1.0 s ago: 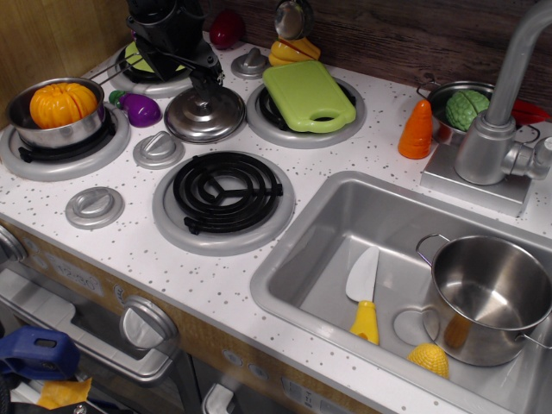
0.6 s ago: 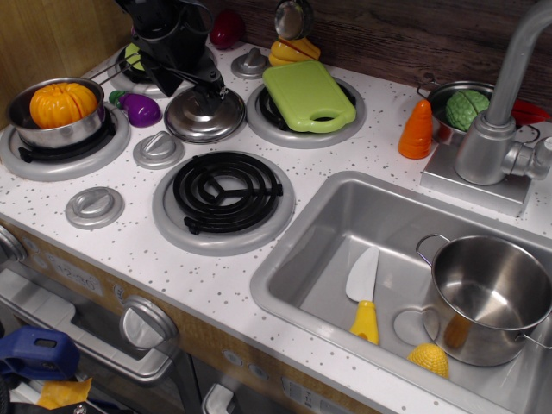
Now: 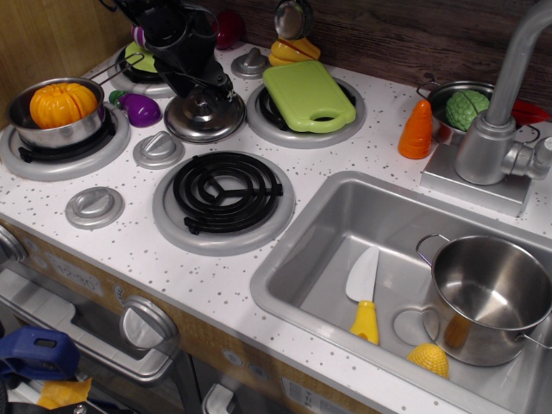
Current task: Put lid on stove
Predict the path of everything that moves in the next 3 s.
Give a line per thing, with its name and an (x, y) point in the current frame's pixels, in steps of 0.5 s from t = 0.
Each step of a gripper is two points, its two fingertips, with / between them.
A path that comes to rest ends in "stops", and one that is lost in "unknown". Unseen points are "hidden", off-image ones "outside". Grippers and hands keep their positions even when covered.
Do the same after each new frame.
round steel lid: (205, 114) (205, 114) (204, 114) (205, 108) (207, 108) (190, 98) (187, 116)
black robot gripper: (184, 97)/(219, 107) (187, 93)/(219, 108) (195, 107)/(214, 115) (199, 106)/(210, 112) (199, 106)/(210, 111) (181, 95)/(192, 99) (178, 116)/(191, 118)

